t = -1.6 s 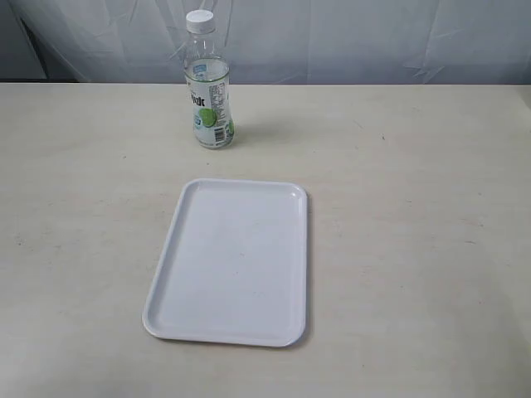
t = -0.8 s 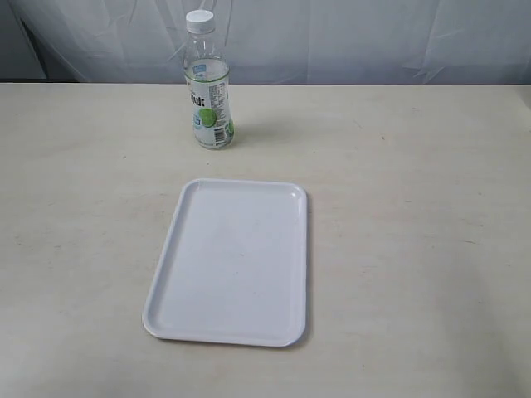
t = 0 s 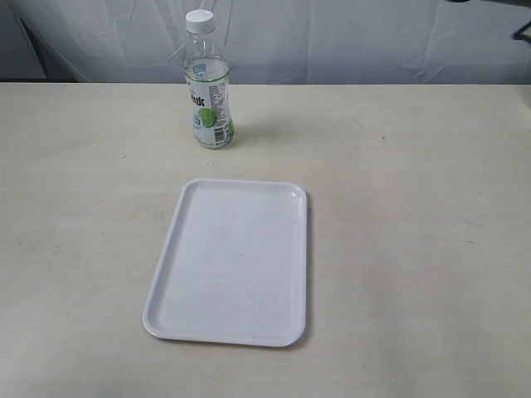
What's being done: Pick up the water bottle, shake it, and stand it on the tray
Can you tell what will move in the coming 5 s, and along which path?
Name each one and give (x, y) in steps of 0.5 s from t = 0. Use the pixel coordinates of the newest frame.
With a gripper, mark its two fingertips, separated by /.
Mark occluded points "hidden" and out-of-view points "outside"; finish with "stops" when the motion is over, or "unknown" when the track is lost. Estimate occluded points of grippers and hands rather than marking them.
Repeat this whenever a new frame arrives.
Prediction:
clear water bottle with green-white label: (209, 84) (209, 84) (209, 84) (209, 84) (209, 84) (209, 84) (208, 78) (206, 71) (214, 94) (226, 126) (238, 158)
robot's right gripper: outside (210, 23)/(278, 8) outside (149, 30)/(210, 7) (157, 64)/(213, 42) (159, 72)/(215, 51) (169, 69)/(210, 59) outside (174, 86)/(233, 57) (194, 137)/(251, 114) (188, 150)/(246, 118)

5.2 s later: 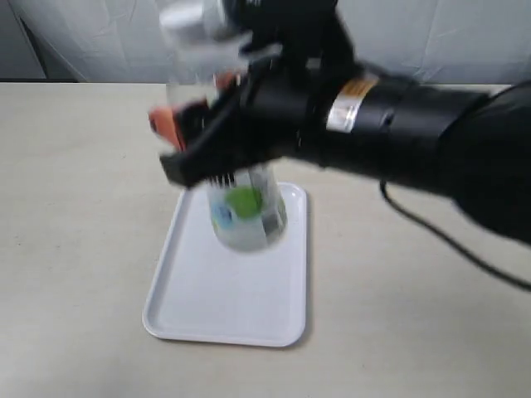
clear water bottle with green-white label: (222, 137) (213, 176) (298, 70) (274, 93) (232, 118) (194, 126) (269, 80) (245, 159) (234, 197) (233, 203) (233, 203)
robot's right gripper: (153, 97)/(222, 57) (146, 162)/(209, 120) (254, 26)/(326, 9) (221, 53)/(285, 32) (187, 93)/(248, 53) (130, 111)/(199, 64) (212, 49)/(277, 19) (190, 151)/(245, 125) (194, 184)/(246, 160) (188, 176)/(262, 150) (182, 106)/(266, 85)

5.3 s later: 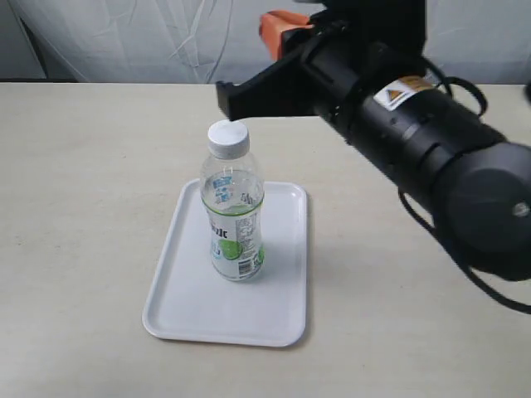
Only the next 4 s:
robot's right gripper: (268, 23)/(274, 21) outside outside outside outside outside outside stops

